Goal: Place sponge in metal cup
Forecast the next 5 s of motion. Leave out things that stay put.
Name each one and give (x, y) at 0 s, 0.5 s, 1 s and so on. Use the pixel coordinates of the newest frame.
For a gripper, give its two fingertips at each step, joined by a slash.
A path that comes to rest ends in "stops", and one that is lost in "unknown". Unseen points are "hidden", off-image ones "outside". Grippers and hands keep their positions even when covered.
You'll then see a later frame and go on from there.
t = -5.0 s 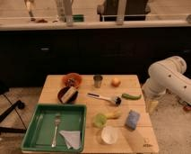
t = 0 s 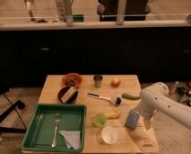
robot's right gripper: (147, 129)/(132, 111) (145, 130)/(130, 113) (143, 126)/(127, 111) (141, 124)/(123, 111) (140, 125)/(122, 113) (140, 126)/(122, 113) (141, 125)/(123, 113) (141, 126)/(123, 114) (139, 126)/(123, 116) (133, 123)/(128, 120) (132, 122)/(130, 121)

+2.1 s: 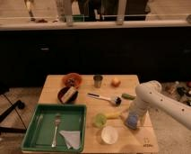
blue sponge: (132, 120) (132, 120) (132, 120) (132, 120) (132, 120) (132, 120) (132, 120) (129, 116) (126, 113) (123, 109) (120, 105)
robot's right gripper: (140, 125)/(122, 113) (141, 125)/(123, 113) (141, 125)/(123, 113) (141, 127)/(123, 114) (138, 126)/(124, 117) (132, 122)/(129, 120) (132, 122)/(130, 121) (132, 121)/(131, 120) (132, 116)/(130, 115) (129, 110)/(128, 109) (125, 105)/(124, 105)

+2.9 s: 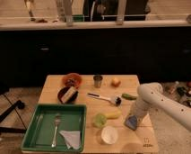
blue sponge: (132, 121) (129, 117) (127, 113) (124, 110) (121, 106) (118, 102) (115, 98) (113, 95) (110, 91) (107, 87) (104, 83)
robot's right gripper: (132, 122)/(130, 121) (132, 122)/(130, 121) (132, 117)/(131, 116) (130, 111)/(129, 110) (125, 106)/(124, 105) (118, 101)/(117, 100) (114, 95)/(113, 95) (110, 90)/(109, 90) (108, 88)/(107, 87) (106, 85)/(105, 85) (103, 85)/(102, 85)

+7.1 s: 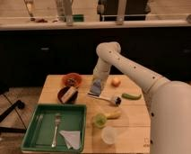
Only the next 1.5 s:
blue sponge: (96, 87) (98, 83) (96, 81) (96, 79)
robot's right gripper: (96, 88)/(95, 88) (97, 85)/(95, 84) (96, 82)/(95, 82) (95, 80)/(94, 79)

